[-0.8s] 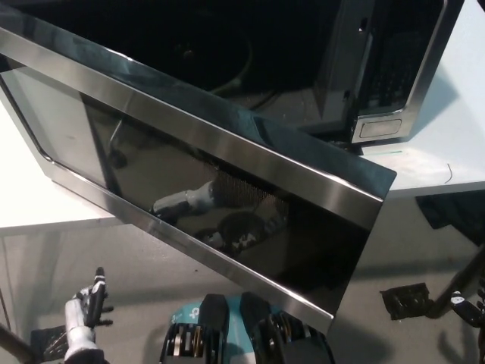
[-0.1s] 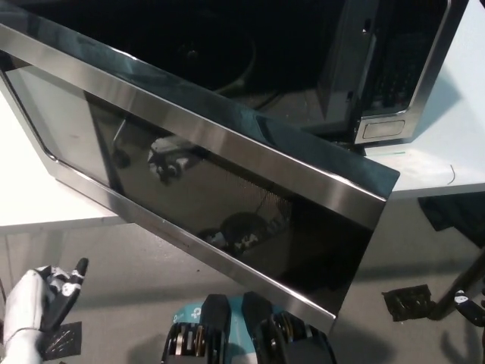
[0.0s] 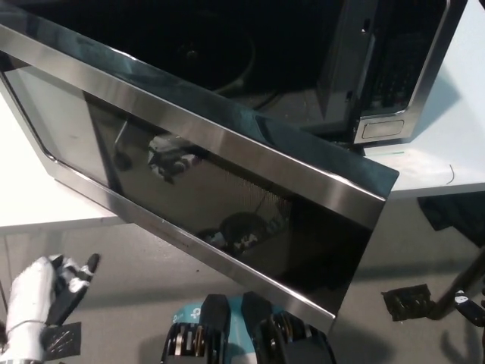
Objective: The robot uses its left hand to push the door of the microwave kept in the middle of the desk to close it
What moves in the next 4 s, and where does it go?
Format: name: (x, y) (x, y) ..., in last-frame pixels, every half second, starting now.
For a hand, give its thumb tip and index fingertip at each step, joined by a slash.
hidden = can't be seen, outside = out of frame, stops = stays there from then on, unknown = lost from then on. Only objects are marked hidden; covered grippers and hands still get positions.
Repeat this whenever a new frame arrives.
stainless steel and black glass microwave door: (192, 166) (191, 166) (192, 157) (199, 121) (195, 83) (196, 73) (189, 70) stops
left robot hand: (96, 256)/(76, 275) (216, 269)/(173, 243) (307, 271)/(250, 211) (309, 233)/(261, 174) (251, 153)/(212, 115) (249, 131)/(209, 94) (246, 124)/(197, 85) (232, 217)/(168, 174) (177, 262)/(116, 258)
right robot hand: (458, 293)/(483, 291) (463, 291)/(483, 292) (466, 289)/(483, 292) (468, 288)/(483, 291) (467, 290)/(483, 293) (465, 292)/(483, 295) stops

